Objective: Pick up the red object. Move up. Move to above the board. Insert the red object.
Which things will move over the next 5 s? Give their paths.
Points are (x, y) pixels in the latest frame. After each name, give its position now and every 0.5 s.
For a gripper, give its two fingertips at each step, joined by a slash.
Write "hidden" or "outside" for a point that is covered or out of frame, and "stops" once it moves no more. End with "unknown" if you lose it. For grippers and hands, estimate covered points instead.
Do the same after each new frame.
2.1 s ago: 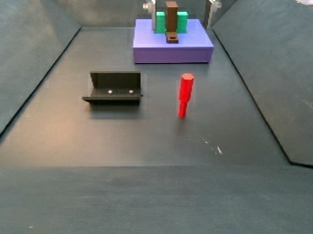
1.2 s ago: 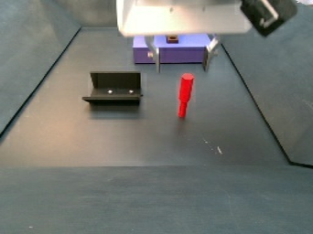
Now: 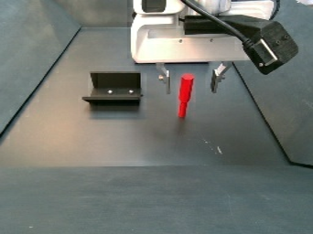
red peg: (185, 94) (185, 94) (190, 95) (191, 93) (191, 93) (192, 92) hidden hidden hidden hidden hidden
gripper: (168, 90)/(210, 90) (169, 91)/(210, 90) (169, 91)/(210, 90) (181, 91)/(200, 91) (180, 89)/(198, 89) (181, 88)/(199, 87) (184, 66)/(204, 66) outside outside outside outside

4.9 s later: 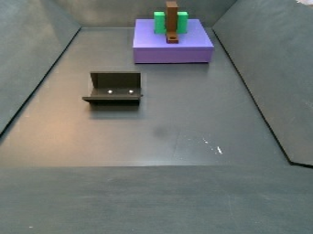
red peg: hidden hidden (172, 3) (173, 10) (175, 16) (176, 18) (175, 19) (172, 24) (171, 28) (171, 31) (172, 31)
gripper: outside outside outside (166, 8)/(180, 9) (167, 11)/(181, 12) (168, 13)/(182, 14) (169, 12)/(182, 13) (165, 20)/(177, 21) (164, 23)/(177, 24) (164, 29)/(177, 29) (165, 28)/(178, 29)

